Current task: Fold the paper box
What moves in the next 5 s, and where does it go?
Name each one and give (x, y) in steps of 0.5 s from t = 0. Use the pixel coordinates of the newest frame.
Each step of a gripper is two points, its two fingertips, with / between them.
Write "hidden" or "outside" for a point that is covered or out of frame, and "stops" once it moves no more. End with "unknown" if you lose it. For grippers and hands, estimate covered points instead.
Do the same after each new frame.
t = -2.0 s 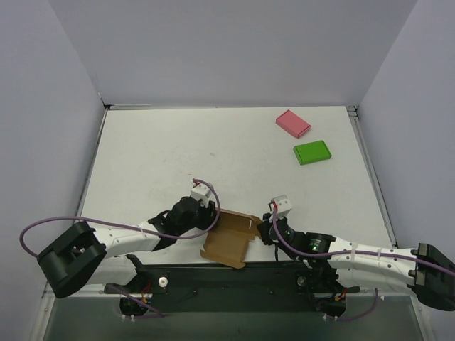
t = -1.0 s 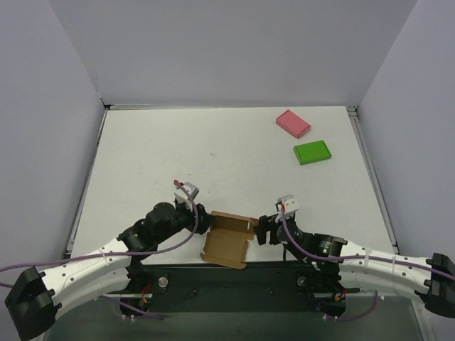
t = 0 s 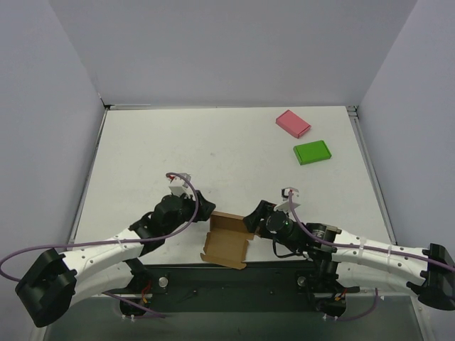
robot's left gripper: (201, 204)/(215, 204) (203, 210)/(215, 210) (206, 211)/(213, 211) (208, 212)/(213, 212) (209, 212)/(213, 213) (209, 214)/(212, 214) (209, 214)/(212, 215) (209, 215)/(212, 215) (209, 215)/(212, 215) (210, 217)/(213, 217) (211, 218)/(214, 219)
robot's right gripper: (244, 219)/(256, 222) (243, 218)/(255, 221) (242, 218)/(253, 222) (245, 215)/(256, 218) (241, 217)/(252, 219) (240, 217)/(246, 219) (241, 220)/(249, 222) (241, 220)/(248, 223) (239, 217)/(245, 221) (241, 214)/(243, 216) (242, 209)/(242, 209)

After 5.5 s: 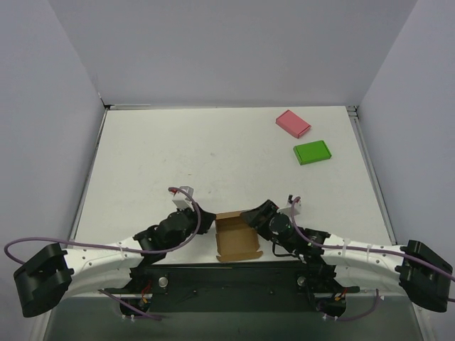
robot's right gripper: (242, 215)/(250, 221) (256, 227)/(262, 229) (254, 225)/(261, 226) (251, 222)/(257, 223) (251, 226)/(252, 226) (244, 227)/(251, 226) (245, 221)/(262, 216) (265, 197)/(282, 199) (256, 215)/(268, 214) (258, 218)/(269, 214) (256, 238)/(264, 234)

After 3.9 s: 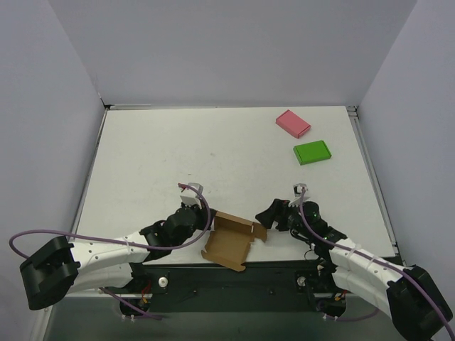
brown paper box: (230, 239) (230, 239) (230, 239) (230, 239) (227, 237) (224, 235) (220, 232) (217, 226) stops
robot's left gripper: (214, 210)/(215, 211) (213, 211)/(215, 211) (213, 211)/(215, 211) (214, 211)/(216, 211) (215, 211)/(217, 212) (211, 213)/(216, 214) (200, 190)/(213, 191) (201, 195)/(213, 197) (203, 194)/(214, 197) (203, 201)/(214, 203) (205, 200)/(213, 202)
robot's right gripper: (257, 215)/(270, 215) (258, 216)/(269, 213) (256, 236)/(265, 232) (256, 239)/(259, 237) (249, 232)/(251, 231) (250, 229)/(252, 229) (243, 224)/(243, 223) (240, 213)/(242, 212) stops

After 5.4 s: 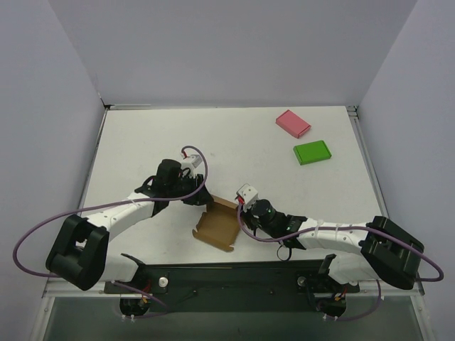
robot's left gripper: (207, 199)/(214, 200) (201, 191)/(211, 191) (203, 194)/(212, 195) (209, 195)/(214, 196) stops
robot's right gripper: (241, 212)/(243, 210) (241, 212)/(242, 211) (240, 212)/(241, 211) (237, 217)/(246, 209) (242, 220)/(255, 213) (246, 227)/(247, 226) (246, 223)/(246, 223) (239, 221)/(240, 221) (231, 221)/(242, 216) (250, 208)/(265, 204) (253, 222)/(263, 219)

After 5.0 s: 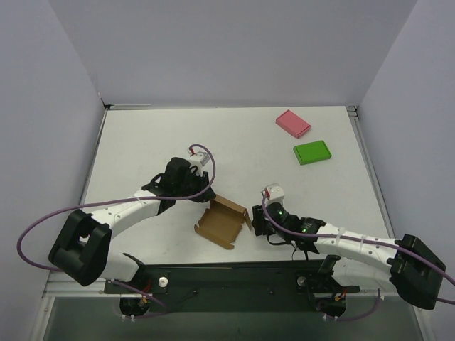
brown paper box: (222, 222) (220, 222) (217, 221) (216, 221) (214, 220) (212, 220) (210, 220) (209, 219) (209, 217) (214, 211) (217, 209)
robot's right gripper: (253, 222)/(263, 219) (243, 224)/(253, 218) (238, 222)/(249, 215) (235, 222)/(245, 214) (233, 223)/(242, 215) (230, 224)/(240, 216) (226, 227)/(236, 218) (223, 225)/(232, 217) (225, 222)/(231, 217) (230, 217)/(235, 214) (233, 214)/(238, 211)

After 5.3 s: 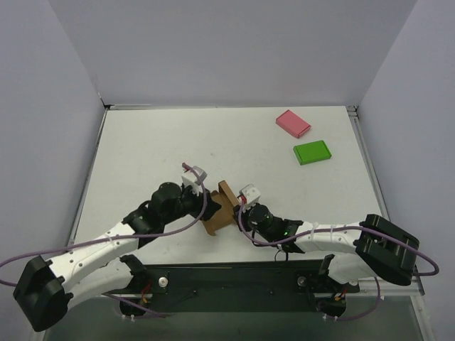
brown paper box: (218, 209) (220, 212) (220, 212) (219, 211) (218, 211) (219, 212) (219, 213) (220, 215) (221, 216) (224, 215) (222, 220)
robot's left gripper: (210, 199)/(221, 206) (218, 215)/(228, 223) (222, 224)/(231, 233) (225, 229)/(227, 231) (226, 232)/(226, 232) (228, 234)/(228, 234) (227, 235)/(228, 235) (230, 237)/(230, 238) (233, 237)/(235, 238) (219, 212)/(231, 218) (197, 198)/(210, 199)
robot's right gripper: (235, 213)/(239, 210) (236, 217)/(240, 214) (237, 218)/(241, 215) (237, 217)/(241, 214) (239, 216)/(243, 213) (241, 216)/(245, 214) (241, 216)/(245, 214) (241, 215)/(246, 213) (242, 213)/(247, 211) (246, 210)/(250, 207) (241, 217)/(245, 213)

